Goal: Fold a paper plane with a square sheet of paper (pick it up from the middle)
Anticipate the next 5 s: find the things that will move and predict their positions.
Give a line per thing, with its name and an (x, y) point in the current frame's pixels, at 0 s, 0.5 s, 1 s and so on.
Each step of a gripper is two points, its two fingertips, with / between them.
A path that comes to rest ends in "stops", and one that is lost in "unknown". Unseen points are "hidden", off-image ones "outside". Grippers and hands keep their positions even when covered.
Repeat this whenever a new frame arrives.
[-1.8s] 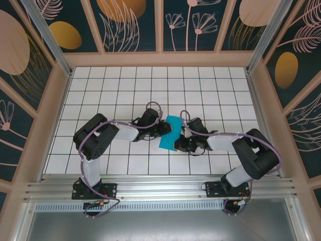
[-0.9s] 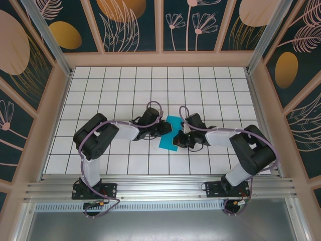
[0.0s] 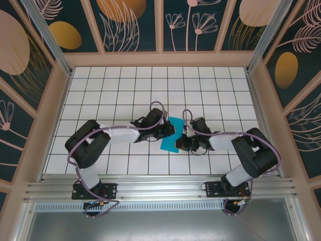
robot's left gripper: (173, 131)/(174, 131) (173, 138)/(174, 138) (172, 142)/(174, 141) (171, 141)/(173, 140) (170, 137)/(172, 136) (166, 131)/(168, 131) (165, 130)/(167, 129) (163, 125)/(165, 124) (172, 133)/(173, 132) stops

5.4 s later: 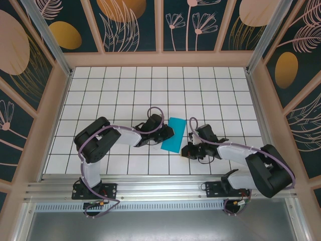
blue sheet of paper: (174, 135) (173, 135) (173, 135) (173, 135) (172, 134) (172, 132) (180, 124) (188, 124) (172, 133) (166, 134) (166, 134)
robot's left gripper: (171, 134)/(173, 133) (172, 131)/(175, 130) (171, 130)/(174, 129) (171, 132)/(173, 131) (170, 132)/(173, 131) (170, 130)/(173, 128) (153, 124)/(158, 122) (129, 131)/(135, 126) (117, 131)/(124, 125) (137, 136)/(145, 133) (150, 132)/(157, 128)
robot's right gripper: (181, 154)/(182, 155) (180, 139)/(184, 141) (178, 138)/(183, 141) (178, 137)/(181, 139) (176, 136)/(179, 138) (176, 137)/(177, 137) (184, 124)/(184, 124) (188, 123)/(188, 123) (157, 139)/(162, 137) (176, 125)/(183, 127) (171, 127)/(176, 128)

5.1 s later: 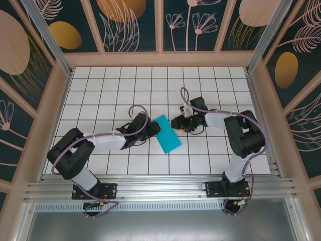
robot's left gripper: (151, 131)/(158, 127) (154, 130)/(160, 127) (152, 128)/(158, 125) (150, 135)/(157, 132) (158, 138)/(165, 137) (164, 144)/(175, 148) (164, 148)/(176, 157) (164, 149)/(174, 157) (164, 147)/(169, 150) (168, 151)/(169, 151) (170, 150)/(170, 150)
robot's right gripper: (171, 127)/(176, 129) (168, 128)/(171, 129) (172, 133)/(172, 133) (173, 136)/(174, 137) (170, 132)/(173, 134) (174, 135)/(174, 136) (174, 135)/(174, 135) (174, 135)/(174, 135) (175, 136)/(175, 136) (175, 136)/(176, 137) (178, 129)/(182, 131)

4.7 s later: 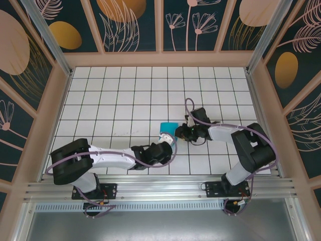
robot's left gripper: (167, 149)/(168, 149) (169, 150)/(170, 150) (170, 150)/(171, 150) (167, 146)/(168, 146) (165, 145)/(166, 145) (162, 144)/(163, 145) stops
robot's right gripper: (175, 135)/(178, 136) (178, 129)/(180, 130) (171, 130)/(172, 130) (172, 130)/(173, 130) (171, 131)/(172, 131) (171, 131)/(172, 131) (171, 131)/(172, 131) (171, 131)/(172, 131) (172, 130)/(173, 130) (174, 139)/(174, 139) (169, 142)/(169, 142)

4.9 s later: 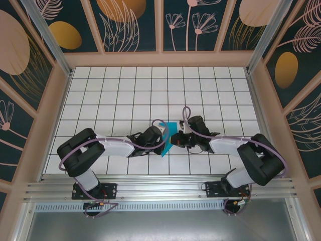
robot's left gripper: (162, 144)/(163, 145) (162, 144)/(163, 144) (161, 144)/(162, 144) (161, 144)/(162, 144) (161, 144)/(162, 144) (161, 144)/(162, 144) (161, 144)/(162, 144) (158, 143)/(161, 144) (161, 136)/(164, 137) (167, 147)/(170, 147) (165, 148)/(168, 148)
robot's right gripper: (170, 141)/(170, 141) (169, 143)/(169, 143) (170, 145)/(170, 145) (173, 141)/(173, 141) (175, 137)/(175, 137) (176, 137)/(176, 137) (170, 137)/(170, 137) stops

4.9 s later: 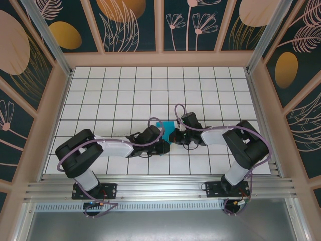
robot's left gripper: (166, 148)/(169, 148) (163, 149)/(166, 149) (158, 153)/(161, 152) (166, 147)/(169, 146) (167, 149)/(170, 148) (163, 151)/(166, 150) (163, 153)/(165, 152) (157, 157)/(160, 156) (165, 146)/(168, 145) (164, 148)/(166, 148) (164, 148)/(165, 148)

